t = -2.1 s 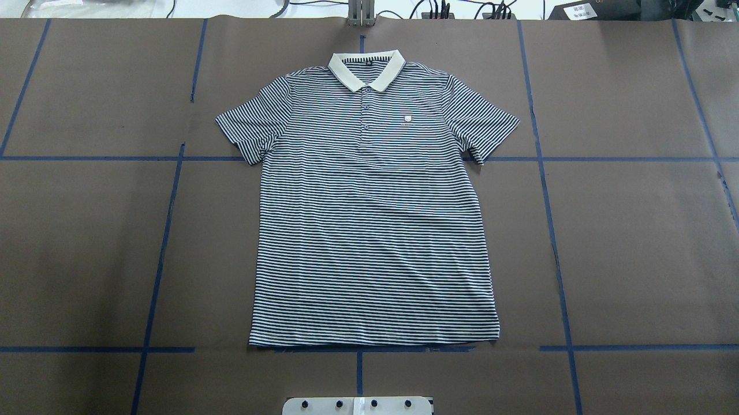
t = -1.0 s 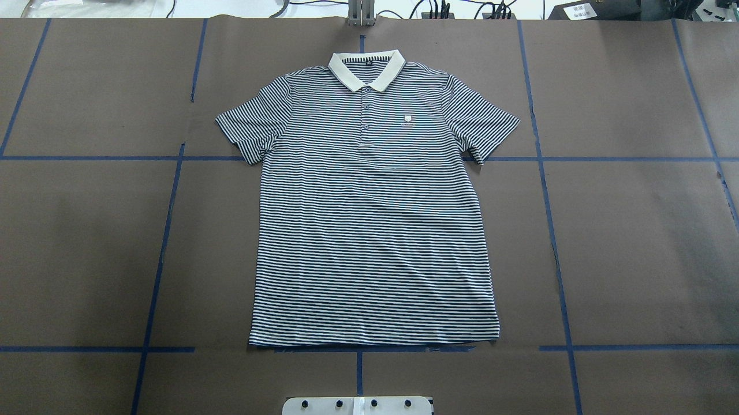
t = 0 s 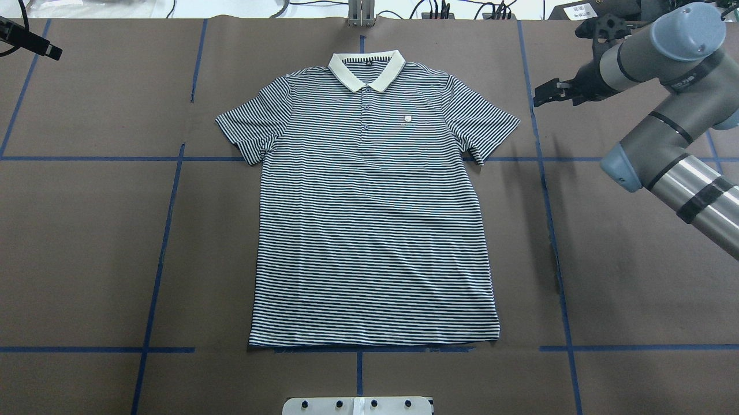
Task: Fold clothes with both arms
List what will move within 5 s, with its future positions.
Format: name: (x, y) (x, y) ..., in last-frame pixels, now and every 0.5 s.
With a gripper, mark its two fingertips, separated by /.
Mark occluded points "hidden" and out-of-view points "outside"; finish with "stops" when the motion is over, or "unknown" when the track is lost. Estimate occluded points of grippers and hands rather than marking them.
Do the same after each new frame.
robot's left gripper: (21, 38)/(60, 54) (27, 40)/(66, 54) (28, 40)/(67, 53) (28, 39)/(67, 52) (28, 39)/(67, 51) (28, 39)/(67, 51) (28, 38)/(67, 50) (27, 38)/(66, 50) (29, 36)/(69, 47) (38, 32)/(79, 40) (117, 65)/(160, 63)
robot's right gripper: (526, 102)/(562, 101) (500, 110)/(535, 108) (495, 120)/(530, 116) (499, 121)/(520, 118) (510, 120)/(510, 120) (497, 112)/(497, 112) (469, 106)/(470, 106) (426, 81)/(426, 81) (402, 87)/(407, 86) (393, 89)/(426, 83) (420, 88)/(462, 86)

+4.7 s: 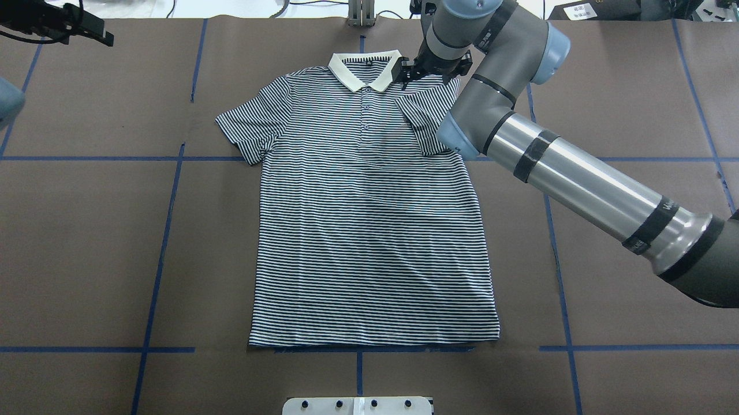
robot's left gripper: (71, 40)/(112, 43) (157, 98)/(198, 92) (188, 118)/(227, 111) (198, 117)/(236, 111) (202, 118)/(238, 112) (211, 117)/(233, 114) (227, 114)/(228, 114) (257, 103)/(258, 103) (302, 109)/(303, 109) (322, 107)/(323, 107) (328, 104)/(329, 104)
robot's right gripper: (403, 87)/(442, 82) (444, 94)/(488, 92) (468, 105)/(511, 103) stops

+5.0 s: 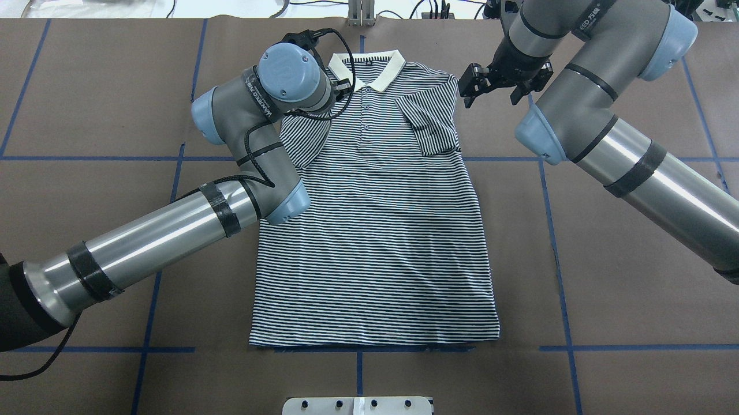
robot's left gripper: (327, 105)/(330, 103) (320, 106)/(344, 96) (287, 132)/(326, 122) (248, 146)/(293, 139) (244, 147)/(292, 139) (245, 146)/(293, 138) (246, 145)/(294, 138) (246, 145)/(294, 137) (247, 145)/(295, 137) (242, 148)/(290, 140) (208, 190)/(254, 177)
robot's right gripper: (467, 105)/(509, 102) (468, 105)/(511, 102) (484, 145)/(527, 144) (489, 237)/(531, 243) (483, 304)/(526, 310) (463, 322)/(507, 327) (462, 322)/(507, 327) (469, 322)/(506, 327) (482, 326)/(494, 327) (485, 316)/(487, 316) (481, 297)/(483, 298)

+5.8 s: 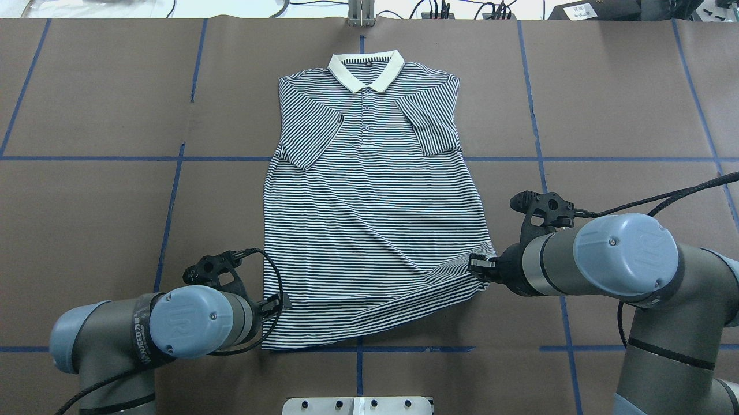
striped polo shirt: (368, 203) (368, 203) (368, 203) (369, 203) (369, 205) (367, 218) (364, 257) (364, 254) (367, 208) (366, 185) (364, 177)
robot's left gripper: (234, 327)/(278, 308) (240, 348)/(281, 329) (252, 346)/(279, 333) (272, 342)/(273, 342) (269, 335)/(270, 335) (244, 344)/(245, 343) (230, 387)/(231, 387) (236, 372)/(237, 372) (229, 257)/(230, 256) (239, 176)/(240, 176) (244, 122)/(245, 122)
robot's right gripper: (481, 275)/(483, 276) (481, 275)/(483, 275) (481, 274)/(483, 275) (481, 274)/(483, 275) (481, 277)/(483, 278) (472, 313)/(474, 314) (476, 370)/(479, 370) (472, 329)/(474, 329) (475, 217)/(477, 217) (476, 144)/(478, 144) (462, 126)/(463, 126)

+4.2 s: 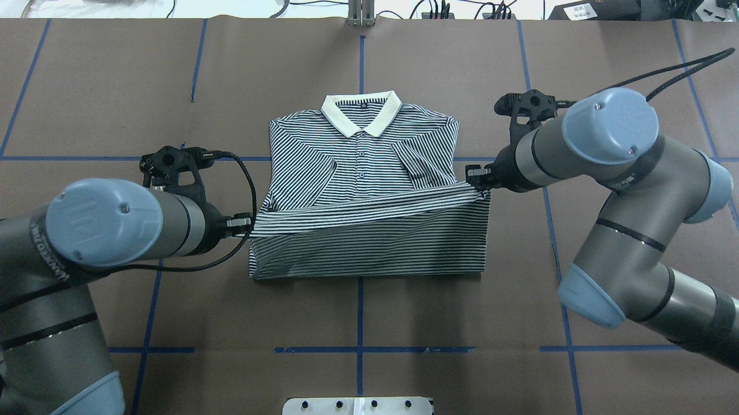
striped polo shirt: (368, 194) (365, 181) (364, 176) stops
robot's left gripper: (231, 230)/(231, 229) (241, 152)/(242, 152) (244, 121)/(244, 121) (243, 122)/(244, 122) (253, 118)/(253, 118) (246, 118)/(265, 113) (236, 118)/(275, 108) (242, 111)/(283, 100) stops
robot's right gripper: (478, 187)/(480, 187) (471, 135)/(473, 135) (459, 122)/(461, 122) (455, 112)/(457, 112) (449, 108)/(451, 108) (445, 110)/(461, 111) (436, 117)/(474, 119) (443, 168)/(481, 175) (452, 206)/(491, 216) (448, 216)/(487, 225) (447, 216)/(482, 224)

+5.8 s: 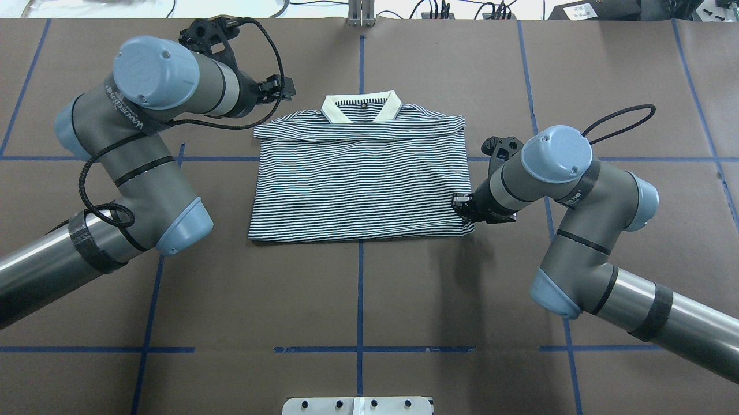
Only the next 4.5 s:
striped polo shirt: (361, 173) (400, 202) (435, 258) (442, 277) stops
robot's left gripper: (245, 108)/(287, 96) (247, 108)/(290, 95) (251, 113)/(294, 98) (257, 127)/(300, 113) (275, 182)/(318, 165) (308, 260)/(347, 236) (297, 272)/(333, 247) (294, 276)/(330, 252) (297, 280)/(330, 258) (308, 274)/(322, 265)
robot's right gripper: (466, 222)/(467, 222) (499, 256)/(501, 256) (518, 349)/(520, 349) (502, 387)/(526, 391) (484, 319)/(529, 331) (482, 243)/(525, 255) (471, 222)/(513, 235) (470, 221)/(513, 233) stops

